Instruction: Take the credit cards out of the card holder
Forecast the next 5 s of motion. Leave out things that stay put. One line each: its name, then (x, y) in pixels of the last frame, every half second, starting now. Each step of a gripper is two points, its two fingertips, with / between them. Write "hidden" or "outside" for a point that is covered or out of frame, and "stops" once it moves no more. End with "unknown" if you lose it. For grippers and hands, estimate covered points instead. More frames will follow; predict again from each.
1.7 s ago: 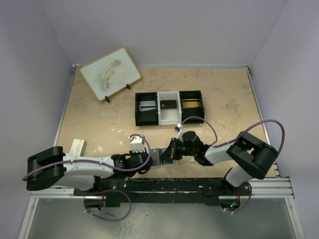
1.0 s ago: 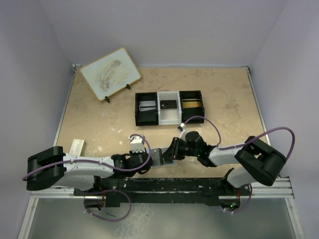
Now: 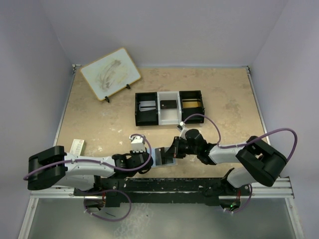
black credit card: (160, 156) (160, 156) (160, 156) (160, 156) (160, 156) (164, 147) (169, 135) (174, 123) (169, 111) (167, 105) (168, 105)
robot's left gripper: (150, 160)/(150, 160) (154, 156)/(156, 156) (155, 158)/(155, 158) (155, 158)/(155, 158) (155, 158)/(155, 158) (154, 158)/(154, 158) (150, 154)/(157, 154) (131, 138)/(141, 137) (108, 127)/(119, 124) (95, 122)/(108, 118) (94, 123)/(107, 119)
robot's right gripper: (164, 155)/(164, 155) (164, 155)/(164, 155) (164, 155)/(164, 155) (163, 156)/(164, 156) (161, 156)/(161, 156) (166, 150)/(166, 150) (173, 139)/(173, 139) (176, 125)/(176, 125) (176, 105)/(176, 105) (172, 101)/(172, 101) (171, 99)/(171, 99)

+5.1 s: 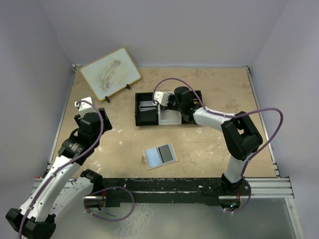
blue card holder: (160, 156) (160, 156) (160, 156) (160, 156) (160, 156) (160, 156) (160, 156) (160, 156) (160, 156) (153, 156) (152, 155)
black credit card: (165, 153) (165, 153) (165, 153) (165, 153) (165, 153) (165, 153) (165, 153) (165, 153) (165, 153) (158, 151) (155, 149)
robot's left gripper: (94, 123)/(106, 119) (95, 123)/(107, 119) (96, 124)/(108, 120) (97, 124)/(109, 121) (98, 125)/(111, 122) (99, 125)/(112, 122) (103, 125)/(115, 123) (129, 131)/(139, 129) (146, 141)/(156, 141) (148, 147)/(157, 148) (141, 153)/(148, 153)
robot's right gripper: (171, 99)/(171, 99) (170, 100)/(170, 100) (170, 102)/(171, 101) (171, 104)/(171, 102) (170, 105)/(171, 102) (170, 107)/(171, 102) (172, 90)/(180, 84) (168, 143)/(174, 141) (171, 160)/(177, 161) (164, 153)/(171, 154) (164, 145)/(173, 146)

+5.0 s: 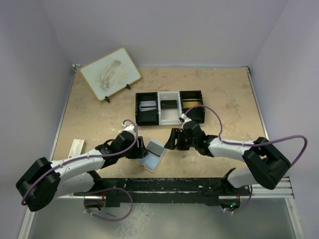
blue card holder: (152, 155) (159, 157) (163, 156) stops
robot's left gripper: (141, 153)/(148, 153) (149, 161)/(153, 161) (168, 168)/(172, 169) (153, 157)/(156, 156) (146, 156)/(150, 155) (150, 151)/(155, 151) (154, 150)/(156, 150) stops
robot's right gripper: (165, 146)/(173, 147) (157, 144)/(165, 144) (163, 141)/(171, 140) (161, 142)/(164, 142) (161, 154)/(164, 154) (161, 153)/(163, 154) (160, 153)/(162, 154) (160, 153)/(162, 154) (161, 153)/(162, 154) stops

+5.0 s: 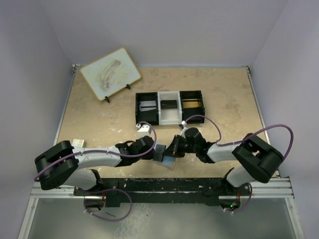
black credit card: (159, 153) (159, 153) (159, 153) (160, 153) (161, 154) (161, 154) (161, 153) (162, 153) (162, 153) (165, 150) (169, 143)
robot's right gripper: (163, 153)/(163, 153) (163, 154)/(164, 154) (164, 154)/(164, 154) (165, 153)/(165, 153) (166, 155)/(166, 155) (166, 154)/(166, 154) (165, 154)/(165, 154) (164, 153)/(164, 153) (164, 153)/(165, 153) (165, 151)/(165, 151) (171, 142)/(171, 142)

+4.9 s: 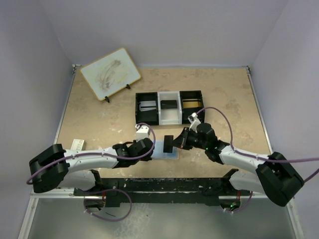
black credit card: (168, 144) (174, 134) (179, 121) (177, 106) (167, 106) (167, 105) (169, 104) stops
robot's left gripper: (151, 153)/(151, 153) (137, 140)/(147, 141) (111, 125)/(124, 122) (102, 122)/(116, 119) (98, 122)/(112, 119) stops
robot's right gripper: (170, 143)/(170, 143) (176, 134)/(176, 134) (181, 121)/(181, 121) (181, 109)/(181, 109) (172, 105)/(172, 105) (172, 101)/(172, 101) (170, 101)/(170, 101) (169, 104)/(170, 99) (168, 99)/(170, 92) (159, 104)/(170, 99) (156, 138)/(169, 137)

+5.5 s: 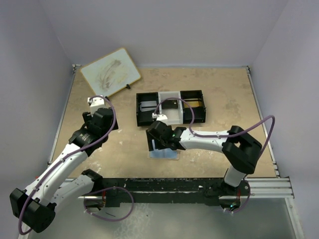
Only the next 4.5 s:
robot's left gripper: (97, 124)/(111, 120) (97, 124)/(111, 120) (98, 124)/(112, 121) (97, 124)/(111, 121) (97, 124)/(112, 121) (128, 130)/(138, 127) (154, 148)/(163, 147) (158, 150)/(166, 148) (158, 150)/(164, 148) (160, 151)/(165, 150)
robot's right gripper: (150, 146)/(163, 143) (152, 146)/(163, 145) (151, 146)/(162, 145) (149, 146)/(162, 144) (153, 145)/(157, 144) (159, 145)/(161, 145) (160, 145)/(161, 145) (159, 144)/(161, 145) (157, 143)/(163, 143) (160, 142)/(164, 142)

